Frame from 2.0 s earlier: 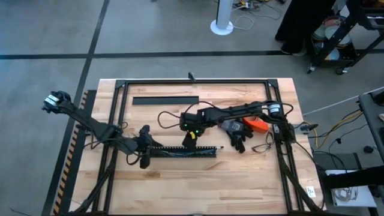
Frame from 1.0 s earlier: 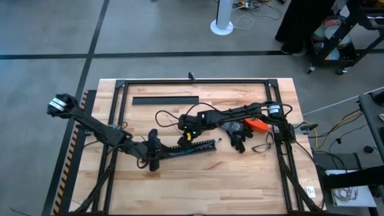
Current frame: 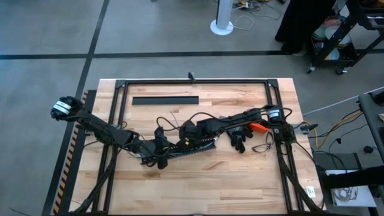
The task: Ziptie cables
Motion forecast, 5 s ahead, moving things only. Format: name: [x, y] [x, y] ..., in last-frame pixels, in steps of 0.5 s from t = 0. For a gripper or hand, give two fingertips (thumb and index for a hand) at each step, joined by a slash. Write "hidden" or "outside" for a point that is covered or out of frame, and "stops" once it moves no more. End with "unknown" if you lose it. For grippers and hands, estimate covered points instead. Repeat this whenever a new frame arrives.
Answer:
black zip tie: [149, 149] [150, 148] [149, 145] [148, 142] [148, 139] stops
left gripper: [178, 148]/[177, 155] [179, 147]/[178, 154] [180, 147]/[180, 153] [182, 146]/[183, 151] stops
right gripper: [180, 143]/[182, 145] [181, 144]/[184, 146] [181, 144]/[183, 145] [182, 145]/[184, 146] [182, 145]/[185, 146] [182, 145]/[185, 146] [181, 139]/[187, 142] [183, 137]/[191, 140] [183, 132]/[192, 135] stops

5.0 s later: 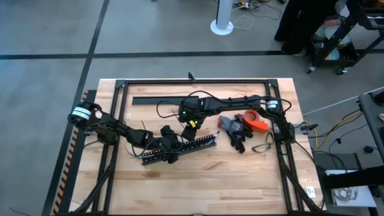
right gripper: [182, 130]/[191, 133] [181, 129]/[188, 133] [181, 131]/[184, 133] [182, 136]/[185, 137] [182, 134]/[185, 136] [182, 133]/[184, 134] [181, 131]/[183, 133] [180, 130]/[183, 132] [179, 130]/[182, 132] stops

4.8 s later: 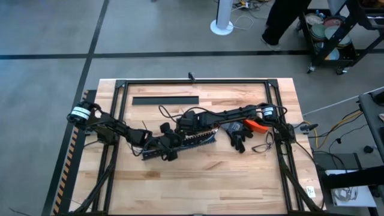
black zip tie: [180, 128] [181, 130] [183, 131] [188, 132] [189, 134] [188, 136] [188, 136] [186, 136] stops
right gripper: [178, 131]/[181, 133] [178, 133]/[180, 135] [177, 137]/[179, 139] [175, 142]/[178, 144] [175, 143]/[177, 146] [176, 142]/[178, 145] [175, 142]/[177, 144] [175, 141]/[178, 143] [178, 141]/[180, 143] [182, 141]/[184, 142] [184, 141]/[187, 141]
hand on the right: outside outside outside outside [280, 13]/[283, 18] [278, 21]/[281, 25] [231, 25]/[233, 28] [186, 35]/[190, 38] [129, 41]/[132, 46] [104, 54]/[107, 59] [73, 79]/[78, 81]
hand on the left: outside outside outside outside outside outside outside outside [117, 3]/[114, 4] [75, 12]/[72, 13] [33, 47]/[29, 48]

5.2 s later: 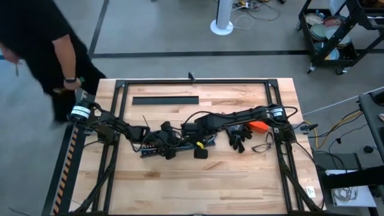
left gripper: [182, 144]/[182, 147] [182, 144]/[182, 147] [182, 144]/[182, 147] [182, 144]/[182, 147] [182, 144]/[182, 147] [182, 144]/[182, 147] [182, 144]/[182, 147] [181, 141]/[182, 148] [175, 140]/[175, 151] [155, 148]/[153, 158] [148, 157]/[145, 163]
right gripper: [185, 141]/[188, 140] [185, 142]/[188, 141] [185, 142]/[187, 141] [185, 141]/[187, 140] [185, 140]/[188, 139] [185, 140]/[189, 139] [184, 141]/[191, 137] [183, 142]/[192, 138] [182, 142]/[191, 138] [179, 143]/[188, 139] [175, 143]/[184, 138]

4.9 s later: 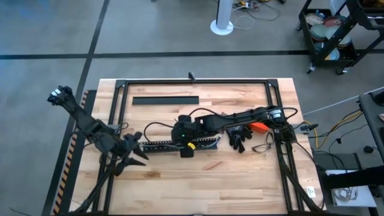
black zip tie: [152, 139] [152, 139] [152, 139] [152, 139] [153, 139] [155, 139] [158, 137] [162, 136] stops
left gripper: [149, 160]/[146, 166] [143, 145]/[142, 152] [144, 140]/[143, 149] [153, 142]/[152, 151] [159, 142]/[158, 151] [161, 141]/[161, 150] [162, 142]/[161, 148] [163, 143]/[162, 147] [160, 149]/[161, 152] stops
right gripper: [177, 143]/[186, 139] [167, 143]/[174, 136] [157, 142]/[163, 133] [156, 143]/[160, 134] [156, 143]/[159, 135] [158, 141]/[160, 135] [160, 139]/[162, 136] [161, 138]/[163, 136] [161, 139]/[163, 137] [158, 145]/[160, 142] [157, 145]/[158, 142]

